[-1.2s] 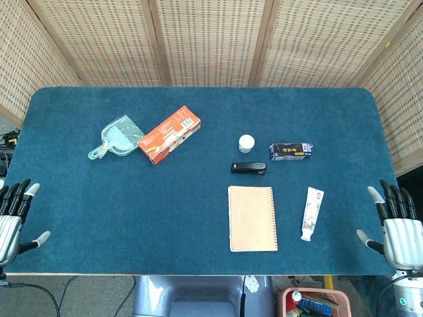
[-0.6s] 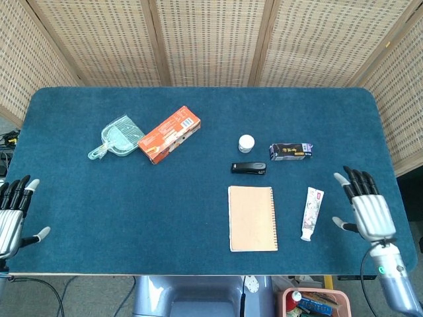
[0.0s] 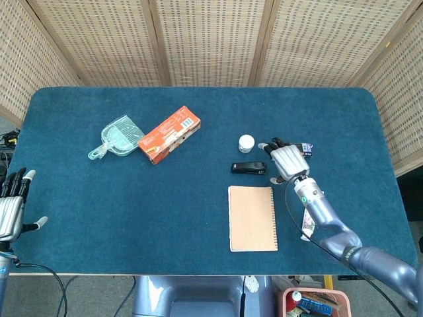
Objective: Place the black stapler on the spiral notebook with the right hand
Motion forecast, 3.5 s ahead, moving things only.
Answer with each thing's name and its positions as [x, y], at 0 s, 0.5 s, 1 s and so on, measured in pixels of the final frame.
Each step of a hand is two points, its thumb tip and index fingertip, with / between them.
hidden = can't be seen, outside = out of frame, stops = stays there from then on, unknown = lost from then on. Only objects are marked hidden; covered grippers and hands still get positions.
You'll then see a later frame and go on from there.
black stapler: [249, 168] [249, 168] [247, 168] [244, 177] [248, 209] [252, 222] stops
right robot hand: [272, 180]/[259, 145] [251, 179]/[241, 155] [243, 176]/[235, 158] [239, 184]/[231, 169] [243, 216]/[232, 204] [249, 229]/[235, 224] [246, 224]/[235, 218] [255, 217]/[247, 207]

